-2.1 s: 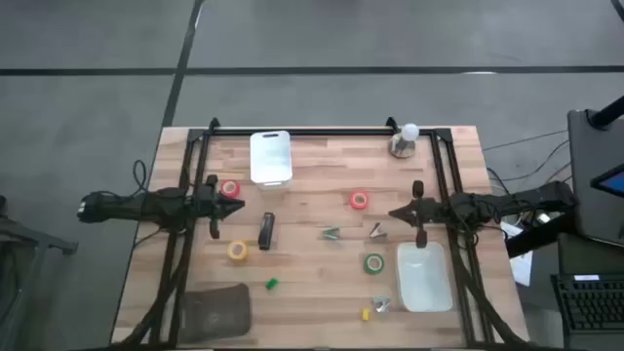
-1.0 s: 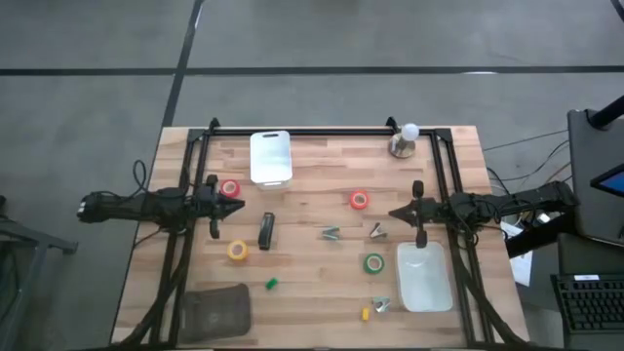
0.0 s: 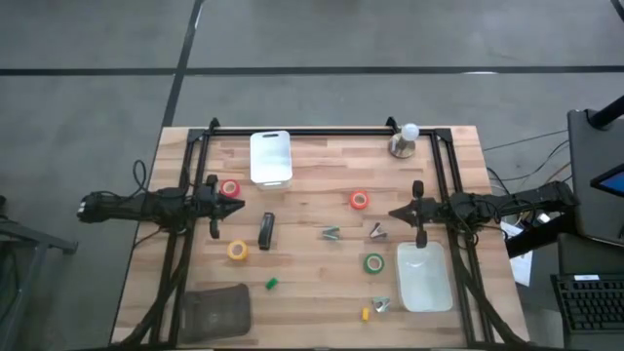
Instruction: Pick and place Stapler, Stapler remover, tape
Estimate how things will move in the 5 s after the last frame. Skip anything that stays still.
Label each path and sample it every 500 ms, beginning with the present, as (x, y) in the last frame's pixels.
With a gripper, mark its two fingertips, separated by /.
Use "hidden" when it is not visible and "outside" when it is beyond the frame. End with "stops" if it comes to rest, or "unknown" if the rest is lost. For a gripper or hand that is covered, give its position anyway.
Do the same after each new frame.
robot's right gripper: (388, 214)/(388, 214) (388, 214)/(388, 214) (388, 214)/(388, 214) (391, 208)/(391, 208) (393, 201)/(393, 201) (393, 202)/(393, 202) (392, 202)/(392, 202) (389, 202)/(389, 202) (385, 204)/(385, 204) (384, 201)/(384, 201) (368, 195)/(371, 190)

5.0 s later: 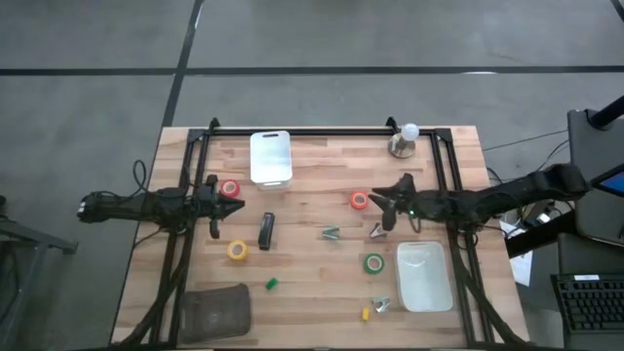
red tape roll: (359, 200) (359, 200) (359, 200) hidden hidden hidden (355, 198) (356, 197) (366, 218) (383, 248) (400, 263)
robot's right gripper: (368, 195)/(371, 190) (351, 189)/(359, 180) (346, 183)/(354, 175) (352, 192)/(360, 185) (358, 198)/(366, 190) (358, 198)/(363, 193) (356, 193)/(357, 192) (358, 192)/(359, 190) (368, 215)/(369, 213) (386, 246)/(387, 244) (403, 260)/(405, 259)

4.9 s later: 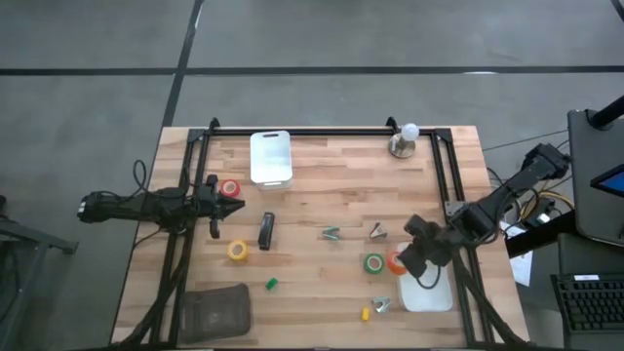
red tape roll: (398, 262) (410, 267) (419, 268) (417, 266) (416, 266) (416, 266) hidden hidden (416, 266) stops
robot's right gripper: (400, 258)/(401, 257) (413, 262)/(415, 260) (423, 262)/(425, 261) (420, 261)/(422, 259) (418, 260)/(420, 258) (418, 264)/(424, 258) (406, 258)/(411, 252) (377, 253)/(380, 245) (372, 256)/(374, 248) (373, 260)/(374, 250) (370, 261)/(371, 253)

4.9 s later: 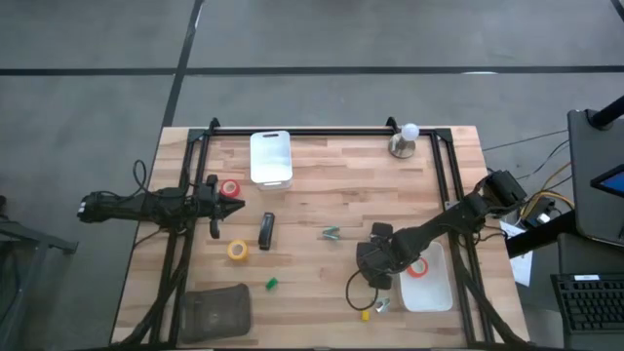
green tape roll: hidden hidden hidden (391, 259) (406, 262) (417, 265) (418, 265) hidden hidden hidden hidden
robot's right gripper: (370, 262)/(371, 253) (367, 257)/(367, 254) (363, 250)/(364, 248) (388, 252)/(388, 249) (410, 257)/(411, 255) (423, 259)/(424, 257) (422, 259)/(424, 257) (422, 259)/(424, 257) (422, 261)/(427, 255) (412, 251)/(417, 244) (398, 239)/(402, 232)

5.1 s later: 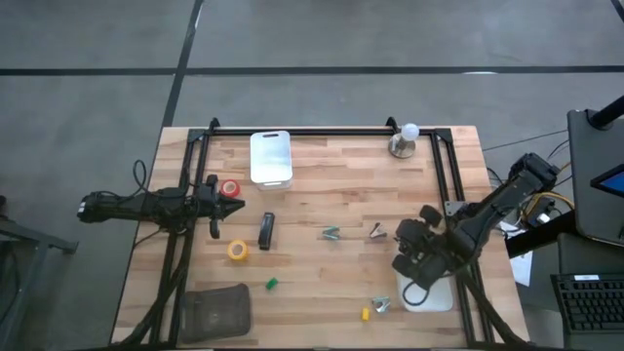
robot's right gripper: (395, 238)/(399, 231) (385, 227)/(388, 221) (380, 221)/(383, 214) (374, 217)/(378, 206) (375, 218)/(378, 208) (369, 228)/(371, 220) (355, 232)/(356, 223) (374, 229)/(375, 222) stops

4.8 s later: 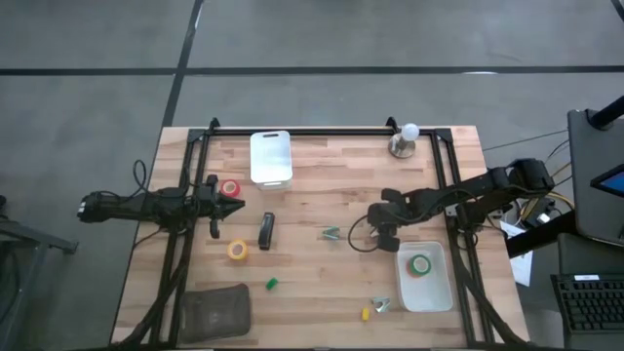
dark staple remover: (377, 231) (358, 217) (338, 203) (319, 188) (301, 172) (283, 156) (281, 152) (281, 158) (282, 164) stops
robot's right gripper: (377, 227)/(377, 221) (377, 226)/(377, 225) (356, 218)/(356, 218) (327, 181)/(327, 181) (300, 164)/(300, 164) (288, 153)/(288, 153) (283, 149)/(283, 149) (283, 146)/(285, 143) (298, 166)/(301, 159) (323, 211)/(324, 203) (331, 228)/(331, 222)

